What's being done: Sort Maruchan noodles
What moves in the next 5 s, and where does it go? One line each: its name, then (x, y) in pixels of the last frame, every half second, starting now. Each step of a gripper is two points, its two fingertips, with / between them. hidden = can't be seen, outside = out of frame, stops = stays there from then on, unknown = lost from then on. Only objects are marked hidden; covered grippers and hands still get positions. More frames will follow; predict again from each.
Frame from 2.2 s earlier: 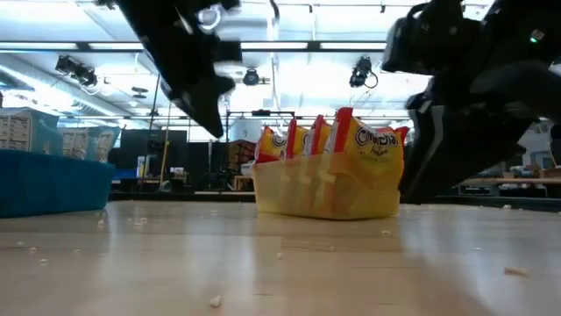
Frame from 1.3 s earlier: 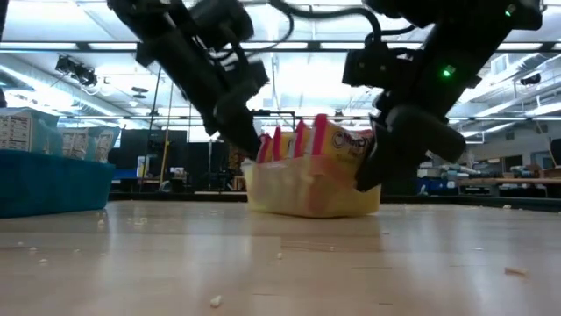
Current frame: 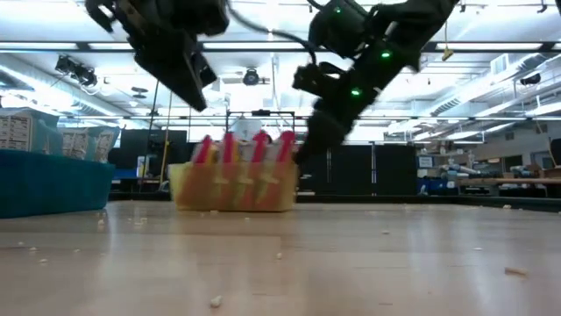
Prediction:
yellow basket of noodle packets: (234, 180) (214, 180) (211, 181) (199, 182) (177, 183) (143, 183) (127, 183) (119, 183) (120, 183) stops
robot's left gripper: (201, 113)/(201, 112) (253, 149)/(252, 149) (278, 164)/(278, 164) (254, 175)/(254, 175) (222, 179)/(222, 180) (190, 183)/(190, 183) (168, 184)/(168, 185) (165, 177)/(165, 177) (163, 163)/(164, 163) (148, 178)/(149, 178) (148, 163)/(148, 163)
robot's right gripper: (298, 160)/(301, 155) (277, 109)/(283, 107) (286, 74)/(292, 73) (304, 70)/(309, 70) (319, 47)/(320, 51) (324, 38)/(325, 44) (332, 34)/(333, 42) (333, 38)/(330, 49) (310, 39)/(309, 46) (307, 41)/(306, 42) (301, 38)/(301, 38)

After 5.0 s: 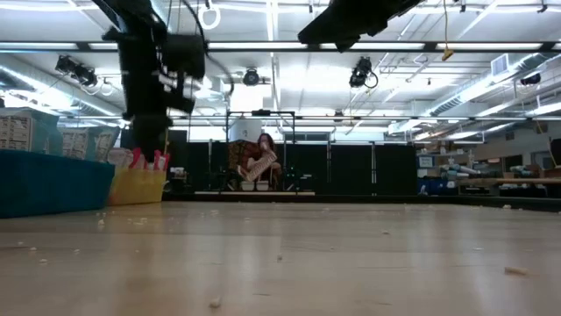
robot's left gripper: (148, 163)/(148, 163) (156, 83)/(156, 83) outside (115, 12)/(114, 11) (120, 32)/(119, 31) (129, 58)/(128, 57) (135, 49)/(134, 48) (137, 67)/(136, 66) stops
robot's right gripper: (301, 38)/(301, 38) (355, 37)/(355, 37) (424, 7)/(423, 8) (451, 34)/(451, 34) (436, 65)/(436, 65) (433, 83)/(432, 84) stops

